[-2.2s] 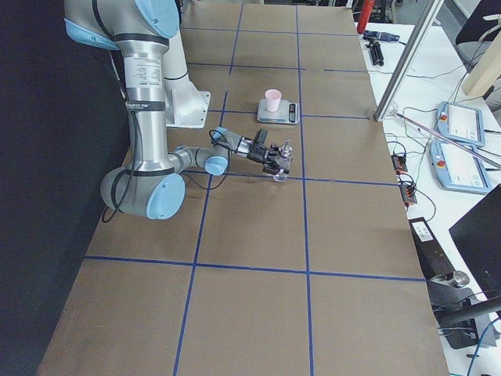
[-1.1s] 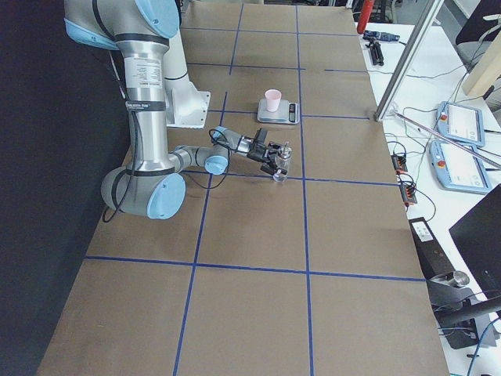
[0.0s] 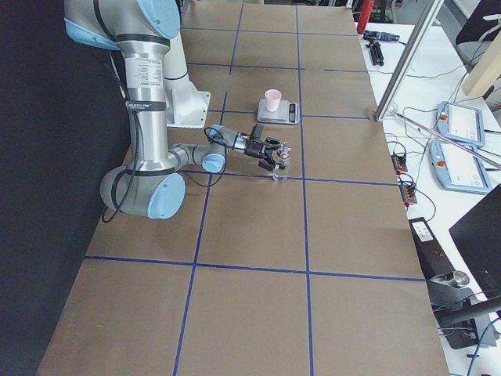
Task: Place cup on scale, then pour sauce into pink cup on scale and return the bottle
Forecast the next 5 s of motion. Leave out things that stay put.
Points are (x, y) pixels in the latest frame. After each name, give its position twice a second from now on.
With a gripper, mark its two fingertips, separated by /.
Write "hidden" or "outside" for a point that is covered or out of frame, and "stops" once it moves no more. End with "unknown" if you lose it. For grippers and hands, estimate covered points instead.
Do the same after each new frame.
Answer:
robot's right gripper: (288, 152)/(284, 168) (284, 154)/(281, 170) (280, 154)/(277, 170) (272, 153)/(270, 169) (265, 146)/(263, 163) (264, 132)/(262, 150) (268, 118)/(266, 136) (285, 121)/(284, 138) (300, 133)/(301, 150) (308, 170)/(312, 191) (293, 210)/(297, 235)

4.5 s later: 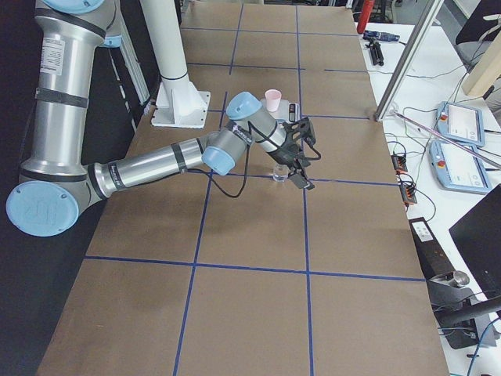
robot's left gripper: outside outside outside outside outside outside outside outside outside outside outside/(281, 1)
robot's right gripper: (308, 166)/(312, 187) (295, 207)/(298, 231) (281, 228)/(288, 253) (263, 233)/(268, 260) (269, 227)/(273, 253) (269, 228)/(273, 255) (268, 229)/(273, 256) (266, 232)/(269, 259) (264, 237)/(267, 264) (262, 251)/(264, 279) (268, 253)/(267, 282)

